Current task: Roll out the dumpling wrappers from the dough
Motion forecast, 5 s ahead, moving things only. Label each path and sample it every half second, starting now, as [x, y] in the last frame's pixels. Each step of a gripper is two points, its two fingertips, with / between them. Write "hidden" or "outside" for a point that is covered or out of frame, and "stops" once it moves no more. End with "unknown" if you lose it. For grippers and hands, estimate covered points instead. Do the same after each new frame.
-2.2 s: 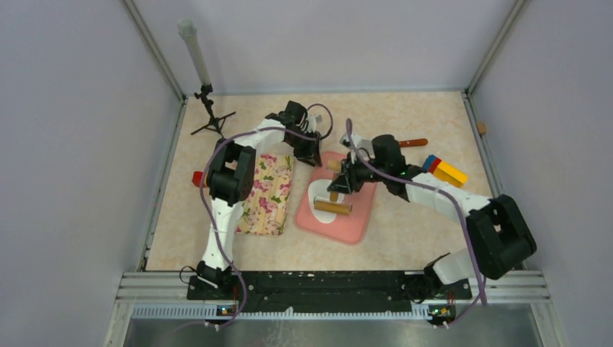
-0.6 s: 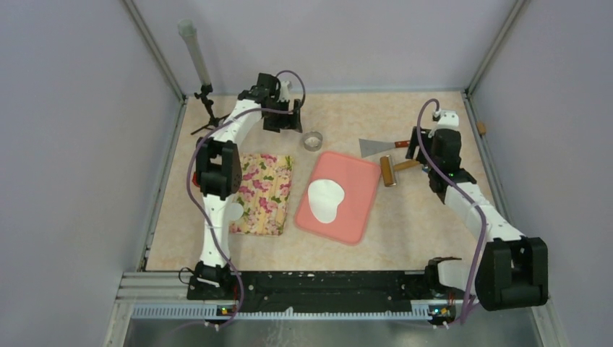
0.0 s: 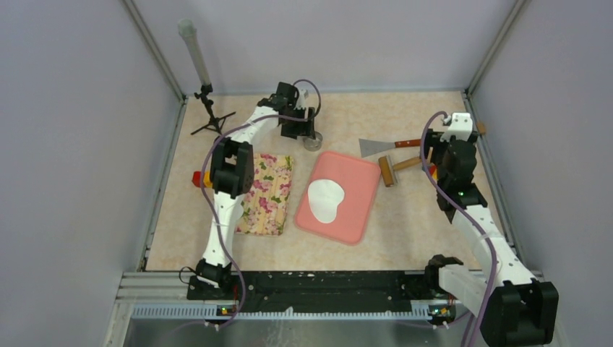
metal ring cutter: [312, 141] [312, 141] [310, 138] [325, 173] [329, 200] [325, 210] stops
robot's left gripper: [298, 138]/[314, 138] [298, 137]/[312, 137] [304, 138]/[304, 138] [305, 140]/[305, 140] [327, 205]/[327, 205] [323, 202]/[323, 202] [324, 201]/[324, 201] [323, 202]/[323, 202] [322, 200]/[324, 202] [318, 189]/[326, 204] [309, 165]/[309, 165]
robot's right gripper: [430, 138]/[458, 140] [434, 139]/[462, 141] [433, 139]/[460, 140] [430, 139]/[457, 139] [425, 141]/[452, 140] [424, 142]/[450, 141] [424, 142]/[450, 141] [423, 142]/[449, 141] [423, 143]/[449, 141] [421, 143]/[446, 141] [374, 162]/[375, 162]

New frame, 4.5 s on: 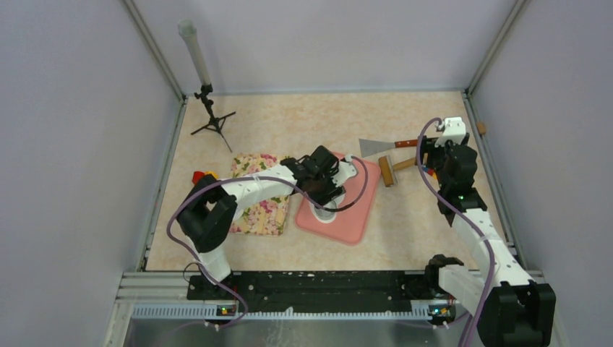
robot's left gripper: [318, 188]/[326, 204] [309, 165]/[309, 165] [319, 190]/[319, 190] [321, 198]/[321, 198] [321, 200]/[321, 200] [322, 206]/[322, 206] [322, 208]/[322, 208] [323, 208]/[323, 208] [324, 208]/[324, 208] stops
robot's right gripper: [420, 143]/[446, 142] [372, 163]/[373, 163] [335, 186]/[336, 186] [330, 197]/[331, 197] [329, 206]/[329, 206] stops

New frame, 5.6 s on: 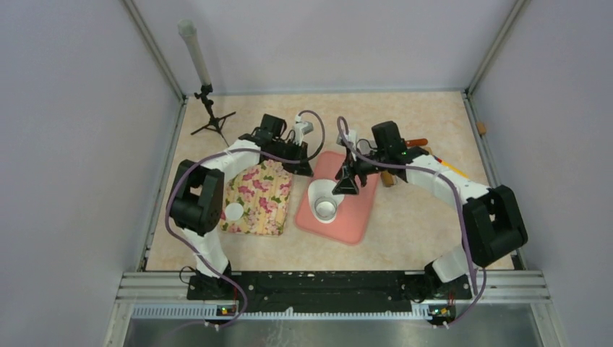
robot's left gripper: [313, 174]/[314, 175] [314, 160]/[318, 161] [317, 165]/[319, 165] stops
robot's right gripper: [332, 192]/[334, 179] [332, 206]/[329, 182] [329, 214]/[323, 190] [322, 215]/[319, 192] [321, 219]/[318, 195] stops

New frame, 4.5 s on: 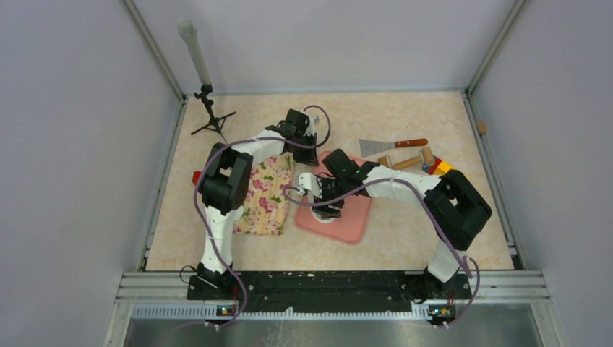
metal scraper with wooden handle: [392, 146] [392, 146] [392, 146] [392, 146] [392, 146] [392, 146] [392, 146] [392, 145] [392, 123] [360, 118] [369, 150]
robot's left gripper: [317, 165]/[317, 165] [317, 165]/[317, 165] [316, 165]/[316, 165] [315, 165]/[316, 165] [303, 162]/[324, 163] [296, 143]/[318, 149] [276, 155]/[298, 160] [276, 150]/[298, 155] [279, 124]/[301, 128] [314, 112]/[331, 119] [320, 127]/[336, 135]
robot's right gripper: [323, 216]/[321, 198] [324, 216]/[321, 198] [322, 215]/[323, 198] [324, 221]/[327, 197] [334, 176]/[341, 149] [384, 139]/[394, 117] [401, 143]/[403, 123] [403, 150]/[403, 143] [403, 130]/[403, 127] [371, 117]/[371, 113] [367, 145]/[367, 141]

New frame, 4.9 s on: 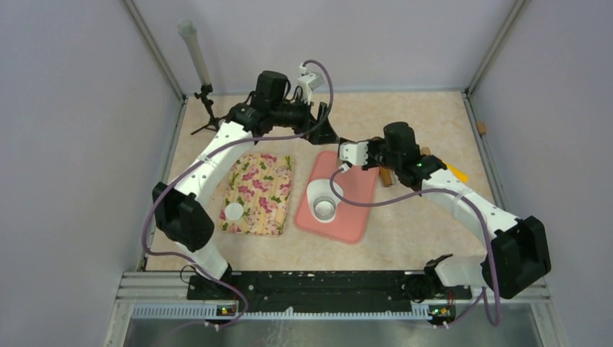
metal scraper with wooden handle: [370, 150] [367, 153] [360, 158] [354, 161] [353, 158] [343, 149] [320, 126] [314, 117] [321, 122] [330, 127] [332, 134]
robot's left gripper: [323, 130]/[339, 139] [325, 126]/[341, 134] [327, 136]/[341, 143] [332, 144]/[343, 150] [330, 146]/[343, 152] [337, 149]/[337, 149] [295, 111]/[295, 111] [300, 100]/[300, 100] [305, 110]/[305, 110] [314, 120]/[314, 120] [320, 132]/[320, 132]
robot's right gripper: [366, 145]/[367, 142] [368, 148]/[368, 144] [367, 153]/[367, 149] [364, 154]/[363, 150] [366, 150]/[366, 146] [365, 149]/[365, 145] [356, 118]/[374, 99] [334, 146]/[336, 143] [333, 128]/[330, 127] [339, 121]/[338, 121] [345, 113]/[344, 113]

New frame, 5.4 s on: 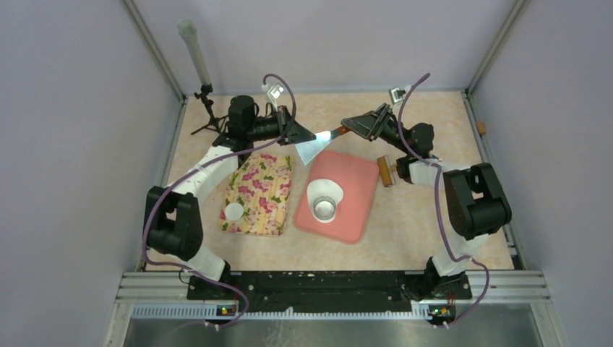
metal scraper with wooden handle: [329, 137] [330, 136] [344, 128] [359, 164] [363, 188] [355, 194] stops
robot's left gripper: [314, 136]/[314, 136] [311, 134]/[311, 134] [292, 133]/[306, 126] [292, 155]/[313, 153] [300, 154]/[319, 157] [304, 160]/[321, 162] [306, 161]/[321, 163] stops
robot's right gripper: [342, 120]/[341, 121] [339, 119]/[339, 119] [341, 112]/[343, 111] [365, 154]/[367, 151] [353, 182]/[354, 179] [342, 188]/[343, 185] [340, 187]/[341, 184] [340, 191]/[341, 188] stops

